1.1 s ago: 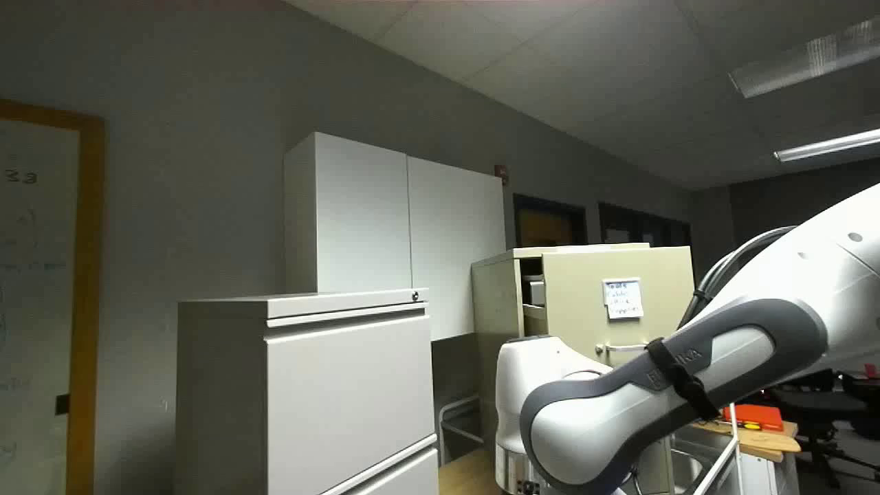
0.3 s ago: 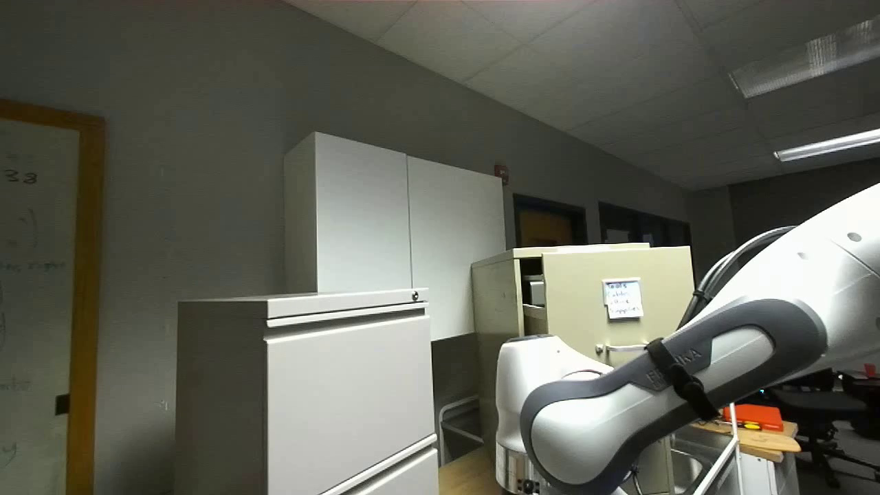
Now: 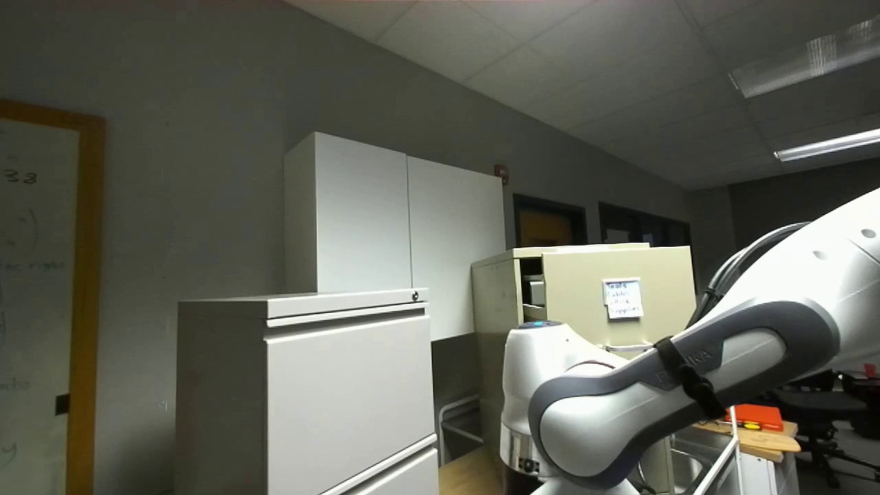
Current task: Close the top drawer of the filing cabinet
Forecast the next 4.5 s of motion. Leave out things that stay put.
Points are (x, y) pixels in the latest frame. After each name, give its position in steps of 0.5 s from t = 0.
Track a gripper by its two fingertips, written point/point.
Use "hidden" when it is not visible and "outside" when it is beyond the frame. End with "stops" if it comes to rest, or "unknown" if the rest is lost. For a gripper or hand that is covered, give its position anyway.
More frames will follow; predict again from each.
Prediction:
beige filing cabinet drawer: (609, 319) (609, 319) (609, 319) (609, 319) (609, 319) (609, 319) (608, 319) (603, 317) (593, 315) (589, 314)
gripper: outside outside (596, 434)/(595, 434) (604, 367)/(603, 367) (594, 317)/(594, 317) (583, 302)/(582, 302) (568, 307)/(568, 307) (561, 309)/(561, 309) (554, 328)/(554, 328) (549, 329)/(549, 329)

